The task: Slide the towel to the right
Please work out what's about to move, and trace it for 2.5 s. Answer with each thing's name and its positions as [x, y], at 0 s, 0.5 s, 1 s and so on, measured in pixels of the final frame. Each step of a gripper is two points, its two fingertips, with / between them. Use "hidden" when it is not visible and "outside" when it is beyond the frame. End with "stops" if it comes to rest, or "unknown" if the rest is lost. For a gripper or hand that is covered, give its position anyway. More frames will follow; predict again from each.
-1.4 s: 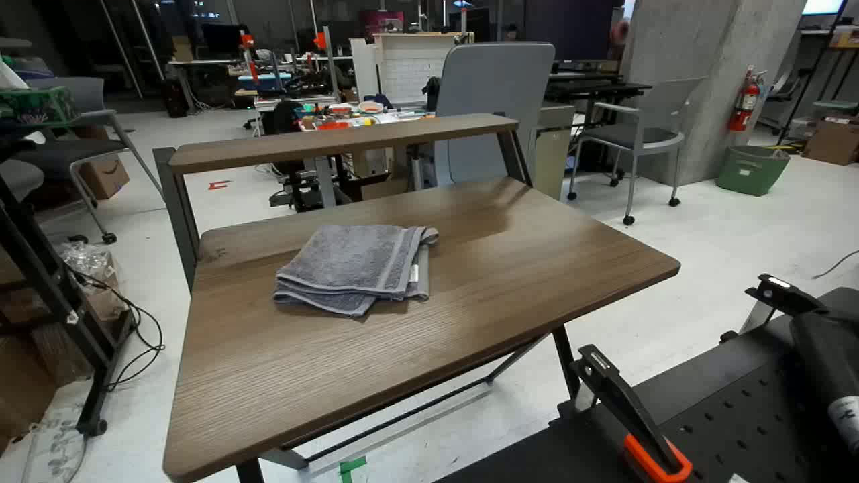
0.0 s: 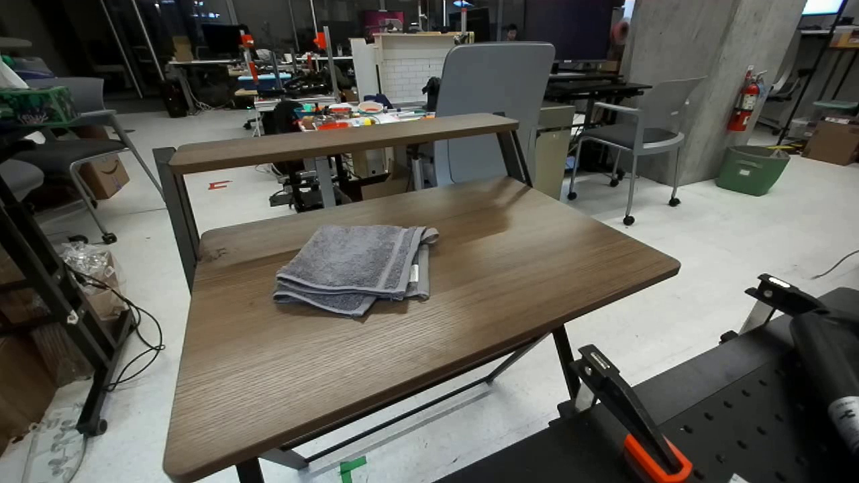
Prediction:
folded gray towel: [357, 267] [357, 267] [357, 267] [357, 267] [360, 265] [388, 254]
black two-finger gripper: outside outside outside [347, 233]/[420, 238] [352, 250]/[418, 255] [387, 245]/[445, 251]

